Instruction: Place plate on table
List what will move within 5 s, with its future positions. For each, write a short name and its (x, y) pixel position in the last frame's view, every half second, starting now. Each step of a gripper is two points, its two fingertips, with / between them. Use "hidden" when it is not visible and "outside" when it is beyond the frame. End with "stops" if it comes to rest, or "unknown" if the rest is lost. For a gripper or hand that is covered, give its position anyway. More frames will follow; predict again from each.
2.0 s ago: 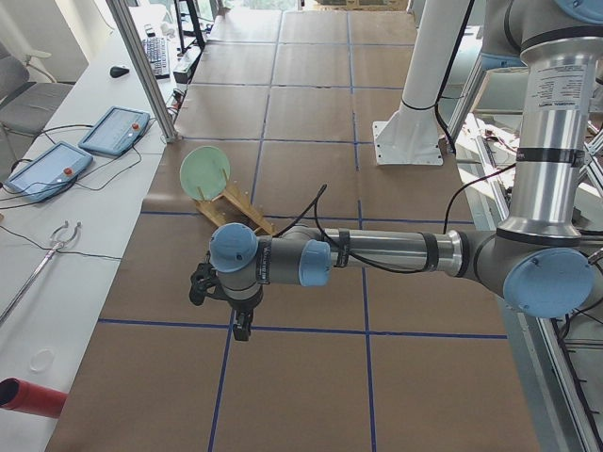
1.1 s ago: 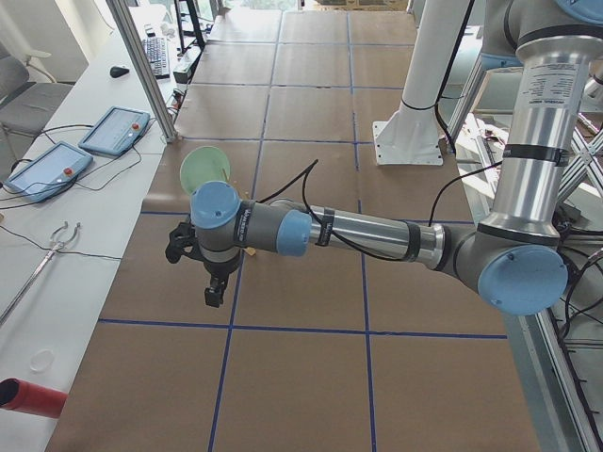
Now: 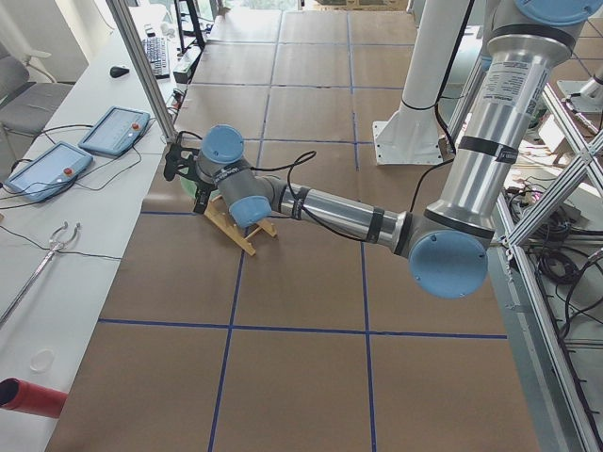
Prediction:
robot's left gripper: (198, 207)/(205, 178) (208, 184)/(206, 155) (211, 165)/(202, 138) (213, 161)/(201, 137) (210, 157)/(202, 143) (207, 156)/(202, 145) (206, 157)/(202, 148) (204, 154)/(202, 150) (200, 151)/(200, 150) (200, 146)/(199, 146) (205, 145)/(205, 145)

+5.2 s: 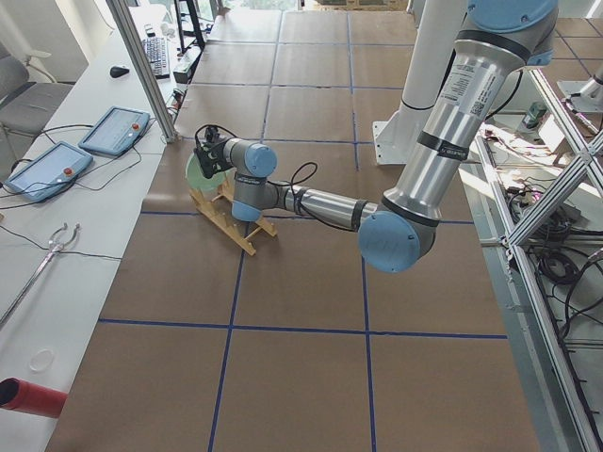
light green plate: (209, 166) (207, 158) (205, 148) (206, 130) (214, 112) (229, 106) (246, 114) (264, 123) (280, 133) (285, 148) (291, 162)
robot's left gripper: (206, 144)/(206, 143) (205, 135)/(205, 134) (197, 125)/(197, 125) (203, 102)/(202, 101) (214, 80)/(214, 79) (230, 76)/(230, 75) (249, 80)/(249, 79) (269, 93)/(269, 92) (290, 116)/(290, 115) (303, 138)/(303, 138) (308, 148)/(308, 148)

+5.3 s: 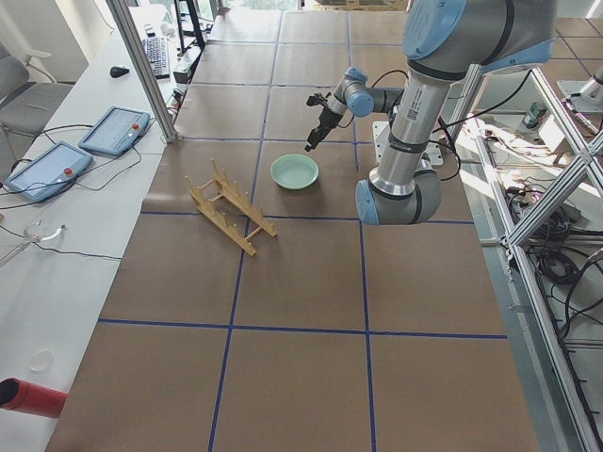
robot's left gripper: (307, 151)/(311, 149) (306, 140)/(316, 135) (296, 123)/(306, 114) (258, 115)/(273, 106) (226, 136)/(244, 124) (220, 205)/(239, 184) (243, 287)/(256, 256) (257, 328)/(268, 295) (259, 338)/(267, 304) stops

